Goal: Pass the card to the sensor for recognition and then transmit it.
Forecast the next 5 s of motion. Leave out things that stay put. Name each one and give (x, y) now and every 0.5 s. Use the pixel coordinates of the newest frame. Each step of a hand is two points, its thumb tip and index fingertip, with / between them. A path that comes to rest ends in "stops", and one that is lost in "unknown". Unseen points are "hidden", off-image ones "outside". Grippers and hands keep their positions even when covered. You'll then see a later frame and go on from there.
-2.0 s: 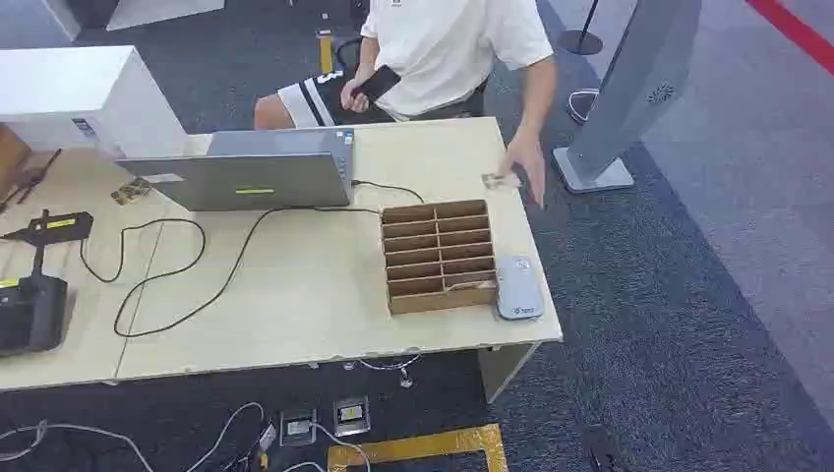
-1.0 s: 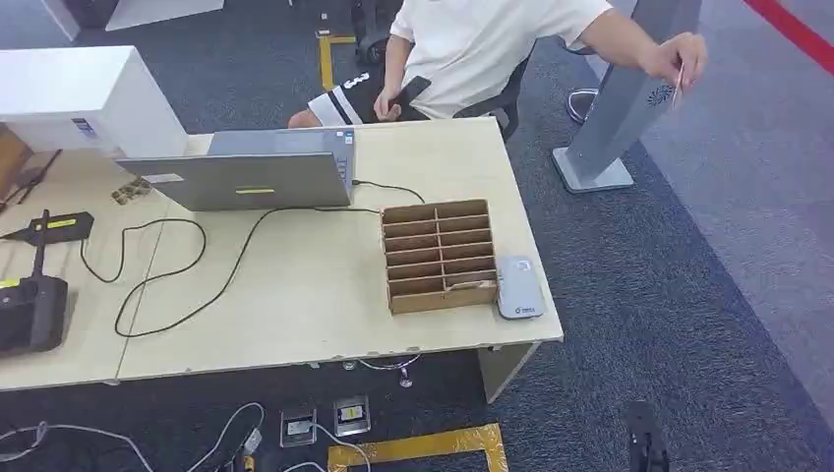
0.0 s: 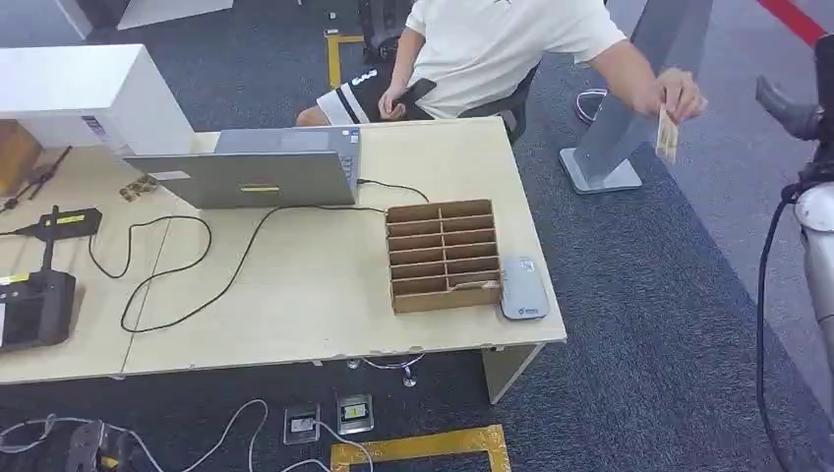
tan printed card: (667, 134) (620, 16) (553, 85) (567, 110) (581, 103) (579, 126) (562, 173) (531, 234) (552, 236) (586, 224) (589, 231)
black smartphone: (413, 95) (414, 95) (413, 96) (413, 98) (409, 98) (389, 97) (354, 85) (290, 86) (276, 97) (274, 112) (275, 115)
human hand on the left: (399, 99)/(401, 112) (400, 99)/(403, 112) (399, 99)/(401, 112) (397, 100)/(401, 112) (393, 101)/(397, 113) (373, 102)/(375, 116) (345, 90)/(344, 111) (277, 94)/(272, 113) (264, 102)/(257, 119) (265, 110)/(255, 125) (271, 108)/(258, 123)
human hand on the right: (659, 108)/(672, 111) (615, 18)/(625, 13) (537, 67)/(550, 72) (541, 107)/(555, 106) (524, 93)/(533, 93) (401, 51)/(392, 62) (344, 82)/(336, 99) (278, 81)/(268, 96) (274, 90)/(264, 104) (287, 101)/(277, 114) (292, 105)/(282, 119)
right robot hand: (760, 82)/(824, 39) (610, 63)/(644, 13) (585, 107)/(576, 13) (585, 112)/(587, 35) (581, 110)/(576, 89) (580, 131)/(572, 111) (564, 178)/(552, 163) (532, 242)/(518, 226) (553, 245)/(541, 229) (587, 233)/(579, 217) (590, 240)/(584, 225)
left robot hand: (138, 447)/(102, 425) (123, 430)/(81, 408) (120, 424)/(73, 405) (126, 431)/(79, 409) (130, 433)/(82, 411) (132, 434)/(85, 412) (133, 433)/(86, 411) (136, 427)/(90, 402) (134, 423)/(94, 401) (130, 419)/(98, 402) (129, 416)/(99, 402)

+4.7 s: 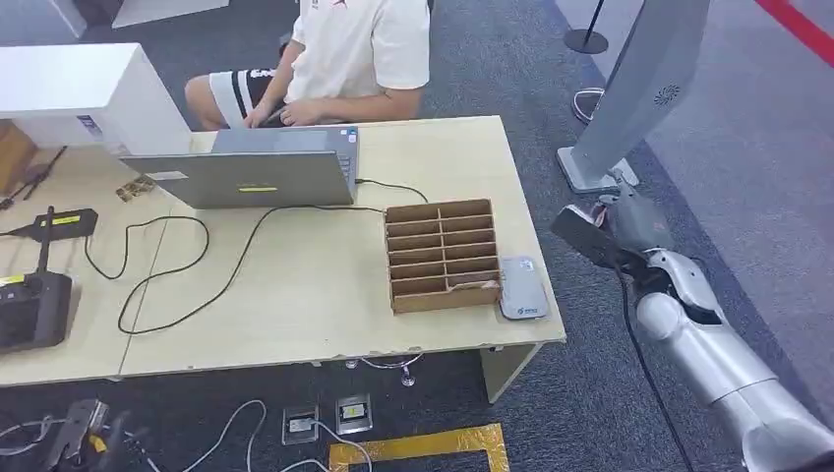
tan printed card: (599, 219) (582, 239) (567, 254) (556, 261) (546, 268) (547, 270) (553, 270) (554, 275) (557, 280) (566, 274) (579, 256)
black smartphone: (274, 117) (276, 113) (282, 111) (292, 112) (303, 112) (337, 109) (378, 106) (406, 106) (415, 106) stops
human hand on the left: (266, 113)/(254, 128) (274, 104)/(261, 120) (283, 98)/(269, 116) (292, 100)/(278, 118) (302, 101)/(288, 120) (336, 99)/(322, 117) (377, 96)/(362, 113) (401, 95)/(386, 114) (411, 94)/(395, 112) stops
human hand on the right: (292, 106)/(281, 119) (293, 104)/(282, 119) (298, 103)/(287, 119) (309, 102)/(299, 119) (321, 102)/(310, 119) (359, 99)/(348, 116) (403, 95)/(392, 112) (428, 95)/(418, 113) (437, 96)/(426, 113) stops
right robot hand: (601, 228)/(594, 213) (583, 249)/(578, 233) (568, 263)/(564, 248) (558, 270)/(553, 254) (548, 276)/(543, 261) (550, 277)/(545, 262) (555, 276)/(550, 262) (557, 282)/(552, 267) (560, 287)/(555, 272) (568, 281)/(563, 267) (581, 264)/(576, 249)

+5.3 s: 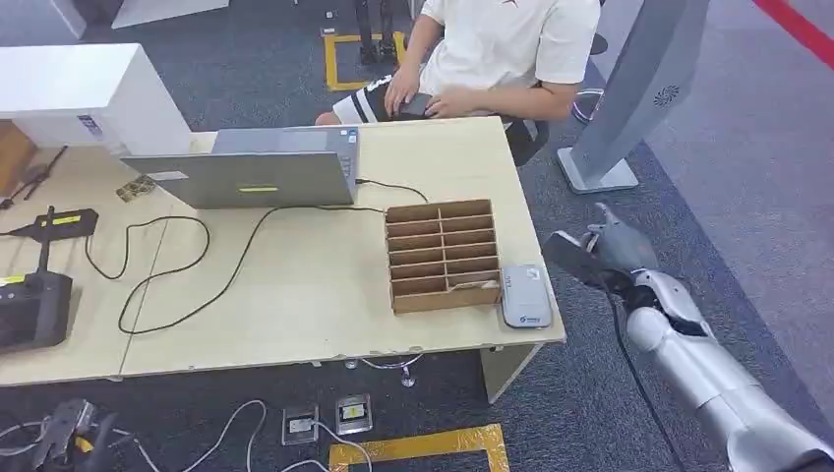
tan printed card: (586, 245) (654, 154) (594, 20) (547, 63) (473, 119) (397, 164) (379, 162) stops
black smartphone: (414, 106) (413, 106) (413, 106) (413, 106) (413, 106) (410, 103) (394, 96) (339, 91) hidden (314, 81) (314, 99)
human hand on the left: (410, 94)/(395, 112) (409, 94)/(394, 112) (409, 94)/(394, 112) (410, 94)/(394, 112) (410, 94)/(395, 112) (408, 91)/(394, 108) (392, 87)/(381, 101) (332, 91)/(328, 107) (309, 87)/(300, 102) (313, 70)/(305, 86) (322, 89)/(304, 106)
human hand on the right: (438, 96)/(426, 112) (451, 80)/(447, 91) (506, 52)/(504, 103) (511, 68)/(512, 99) (475, 105)/(475, 119) (410, 129)/(404, 140) (389, 98)/(380, 111) (335, 100)/(327, 113) (301, 93)/(292, 104) (302, 87)/(293, 102) (313, 106)/(302, 119)
right robot hand: (589, 253)/(584, 239) (657, 162)/(648, 147) (601, 31)/(590, 13) (553, 72)/(544, 54) (521, 107)/(517, 62) (498, 142)/(503, 53) (462, 197)/(470, 100) (463, 275)/(452, 186) (446, 299)/(455, 209) (439, 296)/(448, 223) (439, 300)/(451, 232)

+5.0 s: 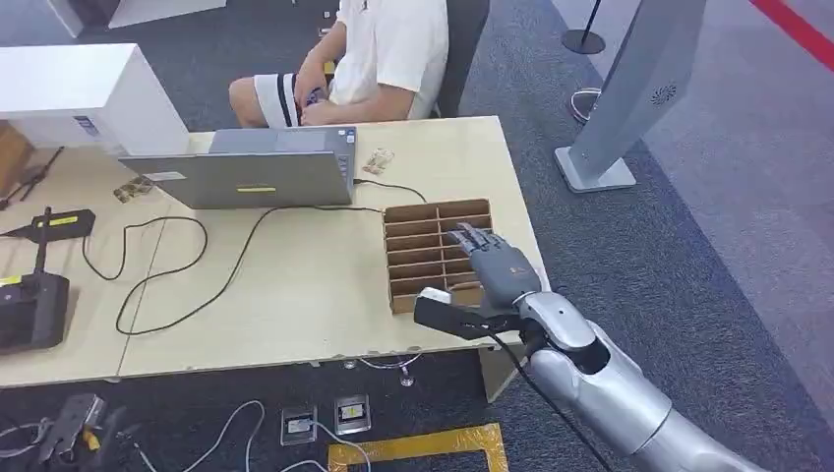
thin pale card: (472, 286) (472, 286) (472, 286) (472, 286) (472, 286) (472, 286) (472, 286) (469, 286) (467, 291) (471, 255) (488, 204)
human hand on the right: (313, 106)/(302, 119) (316, 106)/(306, 119) (309, 110)/(298, 120) (309, 110)/(298, 120) (309, 110)/(298, 120) (309, 110)/(298, 120) (309, 110)/(298, 120) (309, 110)/(298, 120) (309, 76)/(302, 96) (351, 68)/(346, 81) (414, 138)/(413, 155)
right robot hand: (439, 300)/(451, 232) (440, 301)/(452, 235) (440, 303)/(452, 239) (438, 312)/(447, 245) (440, 309)/(450, 248) (448, 300)/(458, 241) (456, 297)/(461, 243) (476, 292)/(470, 271) (470, 296)/(463, 286) (476, 262)/(467, 246) (491, 210)/(480, 196)

